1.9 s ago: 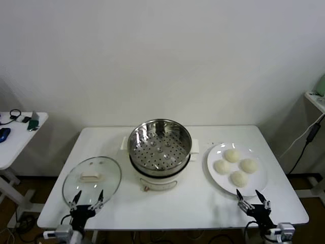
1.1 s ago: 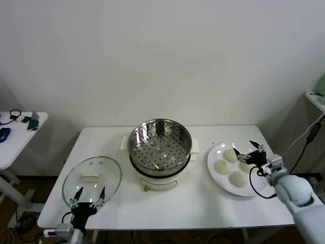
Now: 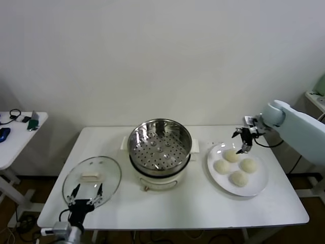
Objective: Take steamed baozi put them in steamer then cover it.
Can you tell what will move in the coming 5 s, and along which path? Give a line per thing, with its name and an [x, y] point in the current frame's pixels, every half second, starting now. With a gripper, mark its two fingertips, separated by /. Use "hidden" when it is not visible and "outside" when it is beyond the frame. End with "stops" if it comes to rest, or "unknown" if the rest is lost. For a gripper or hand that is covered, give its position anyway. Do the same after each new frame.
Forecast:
white baozi: [232, 156] [232, 156] [232, 156] [231, 155] [230, 149] [207, 137] [178, 124] [165, 131] [160, 135] stops
robot's left gripper: [79, 184]/[101, 184] [76, 186]/[98, 185] [74, 186]/[96, 185] [74, 187]/[96, 186] [75, 186]/[96, 185] [74, 185]/[96, 184] [71, 183]/[93, 183] [71, 183]/[93, 183] [73, 184]/[94, 184] [74, 183]/[95, 182] [74, 181]/[96, 181]
robot's right gripper: [233, 139]/[238, 155] [233, 143]/[238, 158] [231, 146]/[236, 160] [230, 148]/[234, 160] [229, 141]/[234, 151] [203, 106]/[213, 117] [167, 119]/[181, 125] [157, 130]/[170, 134] [154, 132]/[168, 136] [155, 126]/[172, 133] [204, 110]/[215, 126]

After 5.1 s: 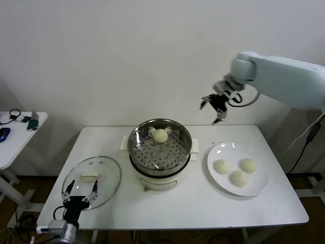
white baozi: [222, 167] [222, 167] [222, 167] [222, 167] [216, 153] [207, 131] [190, 123] [162, 137] [144, 146] stops
robot's right gripper: [214, 116]/[224, 133] [231, 146]/[235, 163] [226, 154]/[230, 171] [222, 159]/[226, 174] [221, 157]/[224, 170] [215, 126]/[219, 140] [170, 108]/[175, 123] [147, 132]/[153, 146] [142, 139]/[148, 153] [142, 137]/[149, 153] [169, 121]/[177, 138]

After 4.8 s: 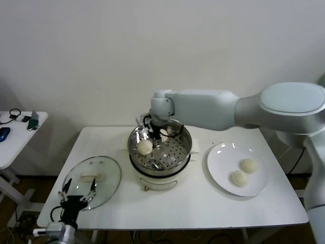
white baozi: [239, 178] [239, 178] [239, 178] [239, 178] [239, 178] [232, 172] [205, 152] [178, 133] [166, 151] [161, 161] [160, 160]
robot's right gripper: [151, 128]/[159, 145] [208, 129]/[216, 146] [239, 157]/[246, 174] [241, 167]/[248, 185] [239, 171]/[244, 186] [235, 164]/[240, 178] [212, 121]/[220, 134] [169, 123]/[183, 131] [159, 152]/[174, 156] [154, 159]/[169, 162] [155, 150]/[174, 155]

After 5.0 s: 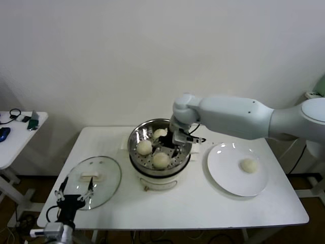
white baozi: [248, 165] [248, 165] [248, 165] [248, 165] [248, 165] [244, 161] [223, 140] [203, 119] [183, 130] [178, 144] [176, 149]
robot's right gripper: [155, 150]/[174, 155] [200, 118]/[214, 133] [244, 134]/[253, 151] [254, 150]/[261, 166] [248, 154]/[255, 170] [248, 157]/[252, 169] [239, 131]/[243, 143] [202, 107]/[207, 120] [181, 126]/[186, 139] [178, 140]/[182, 152] [175, 138]/[180, 154]

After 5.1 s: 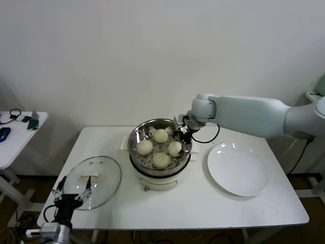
glass lid with white handle: [92, 183] [92, 183] [92, 183] [92, 183] [92, 183] [92, 183] [92, 183] [92, 183] [92, 183] [87, 174] [78, 159]
robot's left gripper: [65, 176]/[89, 176] [65, 174]/[89, 174] [65, 170]/[89, 171] [65, 169]/[89, 172] [55, 170]/[79, 177] [69, 172]/[83, 181] [83, 173]/[91, 183] [85, 167]/[90, 177] [86, 165]/[89, 174] [89, 167]/[90, 170] [80, 157]/[80, 158]
robot's right gripper: [174, 136]/[179, 153] [170, 112]/[170, 130] [200, 80]/[188, 95] [247, 103]/[229, 110] [257, 155]/[238, 158] [251, 183]/[232, 184] [244, 190]/[224, 192] [244, 192]/[223, 194] [241, 191]/[220, 193] stops

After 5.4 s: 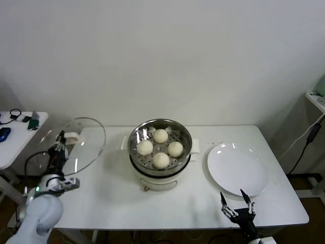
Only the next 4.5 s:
glass lid with white handle: [71, 146] [105, 142] [139, 138] [154, 138] [157, 141] [159, 143] stops
robot's left gripper: [63, 132]/[64, 134] [89, 119]/[90, 120] [131, 117]/[132, 118] [157, 121]/[157, 122] [159, 126]/[159, 127] [156, 127]/[156, 129] [157, 128]/[157, 129] [157, 126]/[157, 129] [156, 123]/[159, 135] [146, 120]/[155, 136]
robot's right gripper: [241, 188]/[221, 190] [240, 185]/[220, 187] [240, 181]/[220, 184] [242, 182]/[222, 185] [243, 183]/[222, 186] [243, 183]/[222, 186] [242, 183]/[222, 186] [241, 183]/[221, 186] [239, 183]/[219, 186] [240, 180]/[220, 183]

